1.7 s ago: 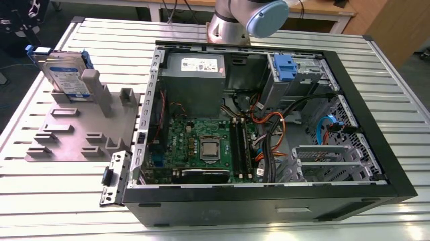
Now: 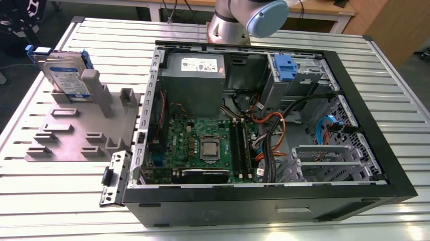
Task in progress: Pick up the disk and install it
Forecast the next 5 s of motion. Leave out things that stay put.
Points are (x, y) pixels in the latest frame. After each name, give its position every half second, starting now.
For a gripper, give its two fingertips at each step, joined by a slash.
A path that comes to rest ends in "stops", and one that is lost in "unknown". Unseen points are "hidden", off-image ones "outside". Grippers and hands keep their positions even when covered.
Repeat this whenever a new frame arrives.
gripper: (39, 45)/(39, 45) (39, 45)/(39, 45) (39, 45)/(39, 45) (39, 45)/(38, 46) (38, 46)/(38, 46) (38, 46)/(38, 46) (38, 46)/(38, 46) (42, 43)/(34, 49) (44, 41)/(32, 51) stops

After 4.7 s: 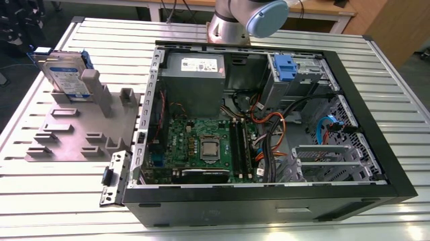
gripper: (44, 42)/(32, 53) (45, 42)/(33, 53) (46, 42)/(35, 53) (46, 42)/(36, 53) (46, 43)/(36, 54) (46, 43)/(37, 54) (47, 44)/(37, 55) (47, 44)/(38, 55) (48, 45)/(38, 56) stops

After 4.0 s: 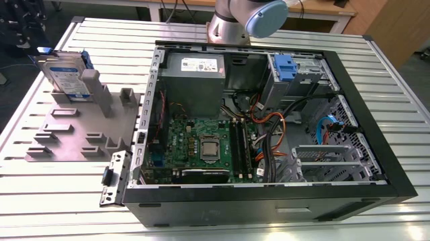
gripper: (48, 45)/(38, 56) (47, 46)/(39, 58) (48, 48)/(40, 59) (50, 49)/(41, 60) (51, 50)/(43, 61) (51, 52)/(43, 63) (51, 53)/(44, 65) (52, 54)/(45, 66) (54, 57)/(47, 68) stops

